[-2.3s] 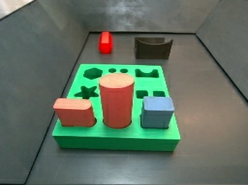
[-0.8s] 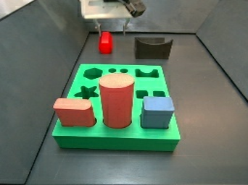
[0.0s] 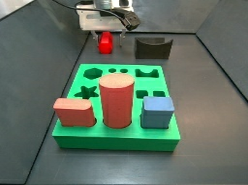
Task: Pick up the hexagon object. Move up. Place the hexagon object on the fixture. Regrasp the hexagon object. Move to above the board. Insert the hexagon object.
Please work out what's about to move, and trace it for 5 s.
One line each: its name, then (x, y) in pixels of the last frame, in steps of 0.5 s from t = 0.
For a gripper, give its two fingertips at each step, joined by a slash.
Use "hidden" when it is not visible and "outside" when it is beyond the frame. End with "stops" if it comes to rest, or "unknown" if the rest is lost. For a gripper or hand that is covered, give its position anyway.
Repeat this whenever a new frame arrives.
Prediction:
red hexagonal prism: (105, 43) (108, 43) (108, 44) (108, 37) (107, 26) (106, 11) (108, 2) (117, 0) (128, 0) (140, 0) (148, 1)
gripper: (120, 45)/(101, 46) (114, 46)/(105, 46) (114, 45)/(105, 46) (114, 41)/(105, 41) (114, 29)/(104, 30) (114, 15)/(104, 16) outside outside outside outside (155, 2)/(143, 2)

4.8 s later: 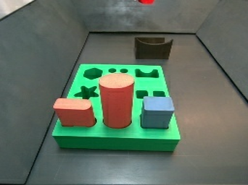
red hexagonal prism: (146, 0) (150, 2) (154, 4) (154, 25) (154, 37) stops
gripper: (151, 1)/(139, 1) (159, 3)/(148, 2) (159, 16)/(148, 16) (157, 36)/(147, 36) (158, 45)/(148, 45) (165, 43)/(143, 43) (168, 27)/(145, 27) (172, 14)/(147, 13) (178, 0)/outside (177, 2)/outside (176, 1)/outside

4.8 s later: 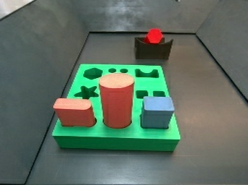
red hexagonal prism: (153, 38) (153, 38) (153, 38) (153, 38) (153, 38) (153, 38) (153, 38) (153, 38) (153, 38) (156, 20) (160, 2)
gripper: (176, 2)/outside outside outside outside outside (166, 17)/(142, 17) (164, 32)/(141, 33) (164, 41)/(141, 41) (158, 40)/(148, 40) (162, 23)/(152, 24) (167, 2)/(156, 1)

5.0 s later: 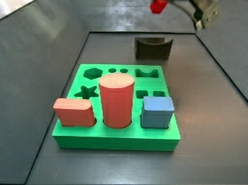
red hexagonal prism: (160, 2) hidden hidden hidden hidden hidden hidden (118, 1) (119, 6) (111, 19) (106, 33)
gripper: (167, 2)/(156, 1) outside outside outside outside outside outside outside outside (122, 13)/(104, 11) (114, 32)/(99, 30)

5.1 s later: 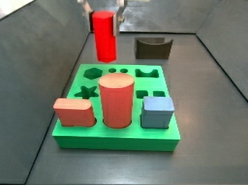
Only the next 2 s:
red hexagonal prism: (105, 36) (96, 48) (93, 54) (90, 56) (90, 61)
gripper: (113, 36)/(98, 34) (104, 46)/(91, 43) (100, 52)/(88, 49) (96, 55)/(84, 51) (95, 58)/(83, 54)

